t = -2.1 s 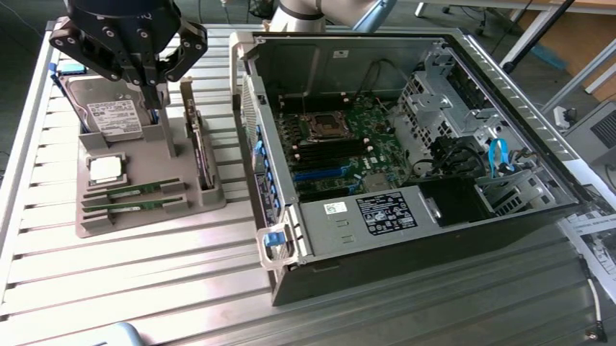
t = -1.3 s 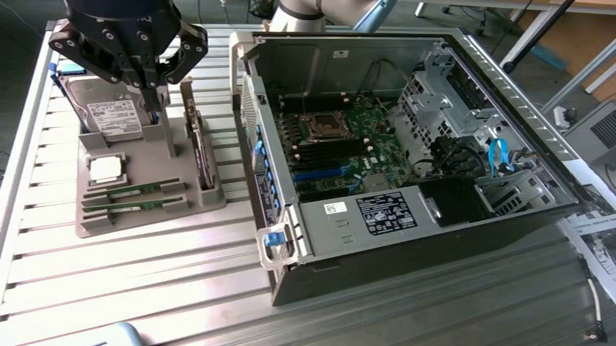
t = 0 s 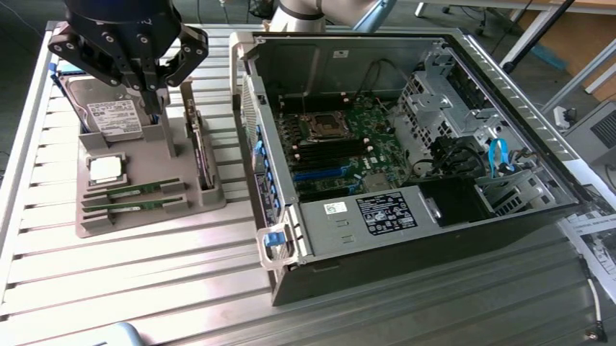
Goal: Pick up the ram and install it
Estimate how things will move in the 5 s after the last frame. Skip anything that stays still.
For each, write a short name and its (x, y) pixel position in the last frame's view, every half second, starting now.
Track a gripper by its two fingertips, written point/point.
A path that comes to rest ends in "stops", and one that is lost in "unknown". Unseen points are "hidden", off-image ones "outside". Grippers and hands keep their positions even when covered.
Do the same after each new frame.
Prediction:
black robot gripper: (150, 113)/(156, 112) (150, 115)/(156, 114) (150, 116)/(156, 115) (150, 117)/(156, 116) (150, 118)/(156, 117) (150, 119)/(156, 118) (150, 120)/(156, 119) (151, 122)/(157, 121) (152, 125)/(158, 124) (154, 128)/(159, 127) (154, 131)/(160, 130)

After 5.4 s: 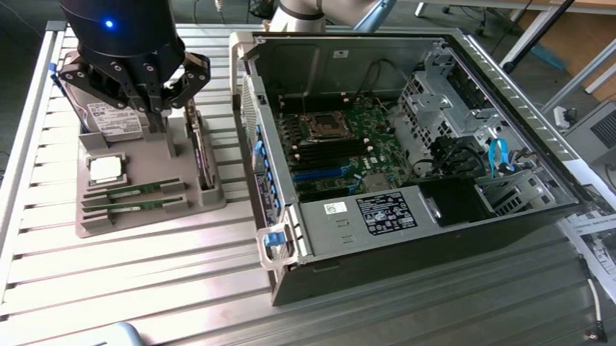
black robot gripper: (155, 133)/(161, 132) (155, 134)/(161, 133) (157, 137)/(162, 136) (157, 139)/(163, 138) (158, 141)/(164, 140) (158, 142)/(164, 141) (159, 144)/(165, 143) (159, 146)/(165, 145) stops

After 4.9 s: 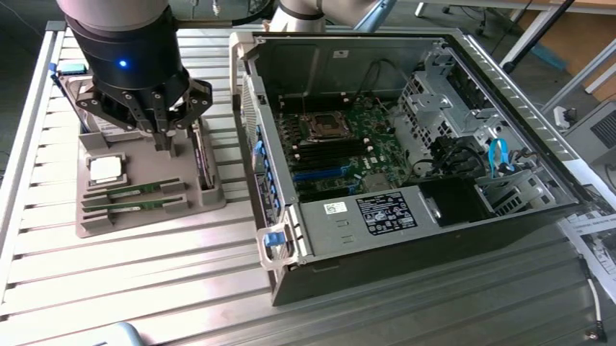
black robot gripper: (161, 150)/(167, 149) (161, 152)/(167, 151) (162, 153)/(167, 153) (162, 155)/(167, 154) (162, 156)/(168, 155) (163, 157)/(168, 156) (163, 159)/(168, 158) (163, 160)/(169, 159) stops

